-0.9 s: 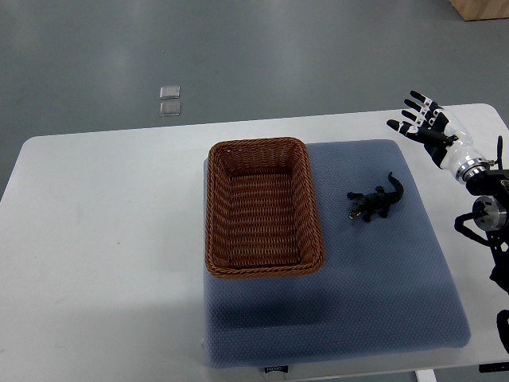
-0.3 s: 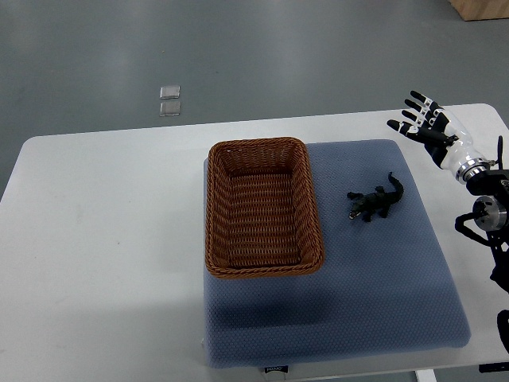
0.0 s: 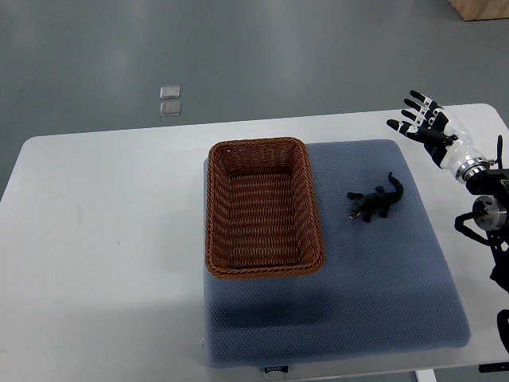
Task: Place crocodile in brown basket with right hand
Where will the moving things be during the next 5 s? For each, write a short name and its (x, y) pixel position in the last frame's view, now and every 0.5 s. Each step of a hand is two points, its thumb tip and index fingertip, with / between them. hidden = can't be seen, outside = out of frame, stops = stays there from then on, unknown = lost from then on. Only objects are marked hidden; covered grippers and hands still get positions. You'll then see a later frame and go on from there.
white five-fingered robot hand: (387, 122)/(411, 92) (389, 119)/(412, 89) (390, 117)/(413, 87) (389, 116)/(413, 85) (381, 121)/(398, 83) (367, 150)/(360, 98) (376, 196)/(341, 149) (382, 210)/(344, 164) (388, 218)/(350, 174) (388, 218)/(355, 182) (385, 215)/(359, 188)

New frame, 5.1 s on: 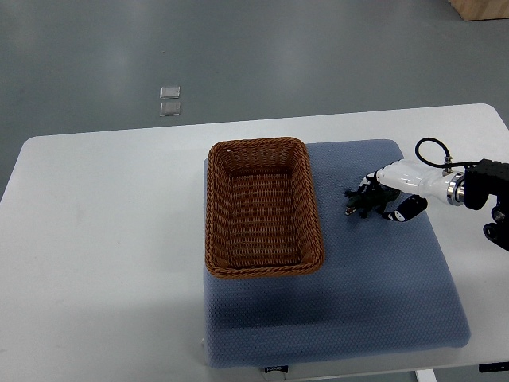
dark toy crocodile: (374, 197) (374, 191) (375, 180) (365, 160) (337, 144) (275, 166) (265, 181) (267, 194) (270, 207) stops
white five-fingered robot hand: (385, 215)/(360, 189) (385, 210)/(361, 185) (387, 197)/(363, 173) (379, 174)/(356, 149) (350, 159)/(329, 131) (293, 180)/(264, 155) (292, 171)/(267, 136) (304, 154)/(286, 107) (317, 138)/(305, 78) (363, 121)/(381, 76) (384, 122)/(410, 88)

